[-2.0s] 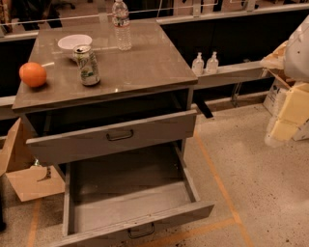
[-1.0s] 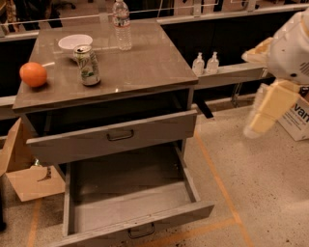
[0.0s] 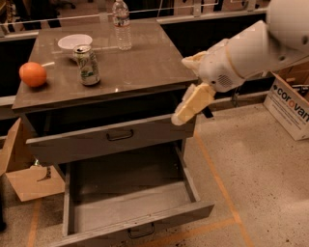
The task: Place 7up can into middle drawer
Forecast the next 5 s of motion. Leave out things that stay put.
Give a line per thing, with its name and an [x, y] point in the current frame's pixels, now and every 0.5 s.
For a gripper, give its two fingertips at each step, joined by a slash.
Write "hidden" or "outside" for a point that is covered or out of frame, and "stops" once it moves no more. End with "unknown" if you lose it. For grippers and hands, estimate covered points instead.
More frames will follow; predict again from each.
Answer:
robot gripper with yellow fingers: [176, 121]/[183, 61] [162, 115]/[176, 59] [153, 112]/[170, 59] [139, 108]/[161, 61] [128, 106]/[154, 63] [119, 97]/[147, 59] [108, 89]/[139, 54] [96, 83]/[127, 51] [85, 78]/[115, 48] [81, 74]/[107, 48] [77, 69]/[90, 54]

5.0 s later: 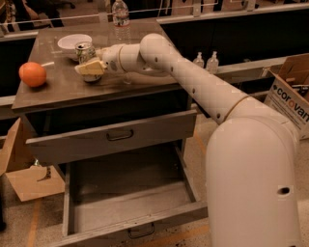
green and silver 7up can: [88, 62] [93, 60] [102, 59] [111, 69] [119, 82] [119, 96] [116, 114] [114, 125] [114, 129] [117, 146] [117, 158]
robot gripper with yellow fingers: [77, 69]/[90, 54] [81, 67]/[94, 53] [91, 67]/[104, 52] [99, 77]/[114, 61] [107, 90]/[122, 73] [106, 107]/[122, 87] [104, 127]/[119, 102] [102, 139]/[116, 114] [103, 142]/[117, 118] [105, 159]/[119, 135] [106, 171]/[119, 148]

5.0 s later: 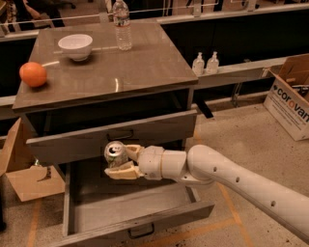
green and silver 7up can: [117, 158] [116, 166] [114, 175] [114, 181] [115, 185] [116, 187] [117, 189] [118, 190] [119, 192] stops
robot gripper with yellow fingers: [106, 171]/[119, 148] [105, 179]/[118, 156] [105, 189]/[116, 165] [106, 195]/[115, 171] [108, 198]/[115, 174] [111, 200]/[116, 177] [113, 203]/[117, 179] [114, 203]/[117, 180] [115, 205]/[117, 182] stops

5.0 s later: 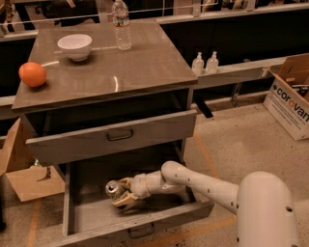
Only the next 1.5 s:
robot gripper with yellow fingers: [113, 204]/[115, 182] [118, 205]/[120, 179] [123, 207]/[125, 175] [127, 208]/[128, 172]

